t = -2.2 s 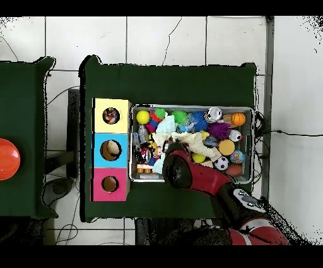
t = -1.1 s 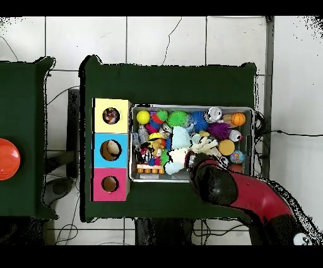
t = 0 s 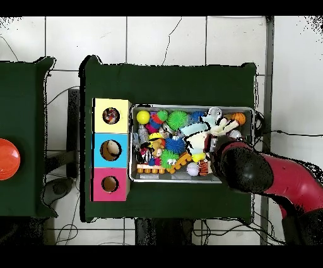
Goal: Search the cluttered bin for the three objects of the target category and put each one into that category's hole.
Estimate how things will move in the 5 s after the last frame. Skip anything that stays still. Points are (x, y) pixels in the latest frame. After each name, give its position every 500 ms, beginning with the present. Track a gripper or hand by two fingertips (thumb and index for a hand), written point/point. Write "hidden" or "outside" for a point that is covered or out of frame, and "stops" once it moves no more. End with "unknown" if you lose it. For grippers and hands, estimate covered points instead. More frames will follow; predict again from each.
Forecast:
cream cloth: (211, 136) (224, 130) (236, 124) (238, 121) (239, 118) (234, 115) (220, 111) (204, 113) (192, 115) (189, 117) (191, 120)
light blue cloth: (202, 129) (215, 125) (229, 120) (231, 117) (230, 114) (224, 111) (212, 108) (196, 109) (184, 111) (181, 114) (182, 117)
gripper: (216, 134)/(217, 134) (233, 129)/(235, 129) (245, 122)/(247, 122) (246, 119)/(248, 119) (247, 116)/(249, 116) (240, 113)/(242, 113) (226, 109)/(228, 109) (207, 112)/(209, 111) (193, 115)/(195, 115) (191, 116)/(193, 116) (194, 122)/(196, 122)

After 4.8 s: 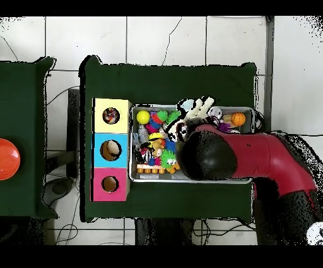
cream cloth: (190, 119) (192, 123) (193, 123) (187, 125) (171, 130) (170, 134) (180, 135) (208, 137) (225, 138) (224, 132) (220, 131)
light blue cloth: (182, 115) (184, 119) (185, 119) (178, 121) (164, 127) (162, 130) (174, 131) (201, 132) (218, 131) (216, 125) (212, 123)
gripper: (193, 119)/(195, 118) (194, 123)/(196, 123) (195, 123)/(197, 122) (187, 125)/(189, 125) (171, 133)/(173, 132) (172, 136)/(174, 136) (180, 136)/(182, 136) (214, 139)/(216, 138) (233, 135)/(235, 135) (230, 130)/(231, 130) (226, 129)/(228, 129)

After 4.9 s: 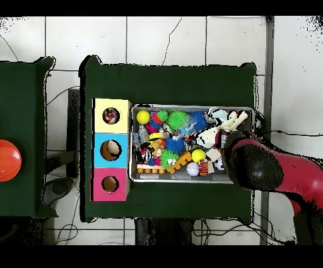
cream cloth: (221, 131) (215, 132) (215, 134) stops
light blue cloth: (213, 123) (207, 124) (206, 125) stops
human hand: outside outside outside outside (2, 74)/(10, 70) outside outside outside outside outside (12, 145)/(4, 146)
gripper: (226, 129)/(228, 129) (221, 129)/(233, 128) (220, 129)/(232, 128) (218, 128)/(230, 127) (196, 123)/(207, 121) (163, 122)/(174, 119) (155, 124)/(166, 120) (163, 124)/(173, 122) (168, 135)/(177, 133) (168, 143)/(178, 141) (169, 148)/(178, 146)

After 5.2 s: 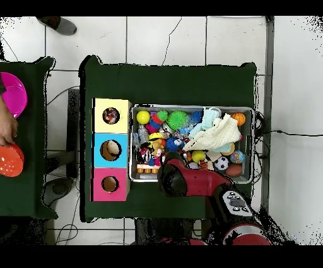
orange bowl: (7, 159) (35, 93) hidden hidden hidden hidden hidden hidden hidden hidden hidden
brown and yellow plush toy: (157, 144) (157, 144) (157, 144) (157, 144) (157, 142) (156, 138) stops
human hand: (12, 145)/(4, 146) (38, 74)/(27, 74) outside outside outside outside outside outside outside outside outside
gripper: (170, 149)/(179, 148) (172, 154)/(181, 153) (165, 159)/(175, 158) (158, 164)/(167, 163) (158, 157)/(167, 156) (159, 147)/(168, 146) (160, 147)/(169, 145) (165, 146)/(174, 144) (173, 137)/(182, 135) (161, 126)/(171, 124) (140, 118)/(151, 114)

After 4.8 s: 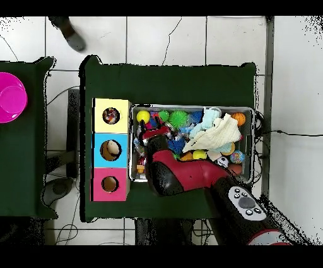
cream cloth: (216, 135) (216, 135) (216, 135) (216, 135) (216, 135) (218, 134) (221, 133) (222, 135) (223, 135) (224, 136) (222, 137)
green bowl: hidden (2, 156) (2, 164) stops
brown and yellow plush toy: (156, 137) (156, 137) (156, 137) (156, 137) (157, 138) (158, 138) (159, 135) (154, 131) stops
multicoloured caterpillar toy: (157, 120) (157, 120) (157, 120) (158, 121) (161, 124) (170, 123) (179, 121) (170, 125) (168, 121) stops
green spiky ball: (178, 119) (178, 119) (178, 119) (178, 119) (180, 119) (185, 118) (189, 117) (187, 119) (184, 119) stops
silver can: (168, 129) (168, 129) (168, 129) (168, 129) hidden hidden hidden (180, 133) stops
human hand: outside outside (4, 129)/(1, 132) (12, 80)/(4, 82) outside outside outside outside outside outside outside
gripper: (145, 119)/(155, 116) (139, 114)/(149, 110) (144, 110)/(154, 107) (151, 115)/(160, 113) (160, 124)/(169, 121) (172, 126)/(181, 123) (183, 125)/(192, 122) (196, 134)/(205, 131) (204, 137)/(214, 134) (218, 134)/(228, 132) (232, 126)/(243, 125)

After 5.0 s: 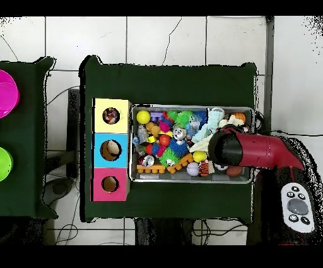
cream cloth: (222, 137) (221, 138) (220, 137) (221, 136) (223, 134) (223, 133) (224, 133) (229, 133) (230, 133) (230, 133) (233, 135)
light blue cloth: (211, 128) (210, 128) (208, 128) (207, 128) (208, 128) (209, 128) (211, 127) (219, 127) (220, 127) (220, 128) (221, 130)
green spiky ball: (184, 119) (184, 119) (183, 119) (184, 119) (185, 119) (185, 119) (185, 119) (190, 119) (190, 119) (189, 119) (186, 119)
gripper: (231, 127)/(242, 126) (225, 118)/(236, 118) (221, 110)/(231, 109) (192, 108)/(202, 105) (168, 117)/(177, 114) (167, 128)/(176, 125) (184, 126)/(193, 124) (192, 124)/(202, 123) (193, 124)/(203, 123) (194, 125)/(204, 124) (193, 137)/(203, 137)

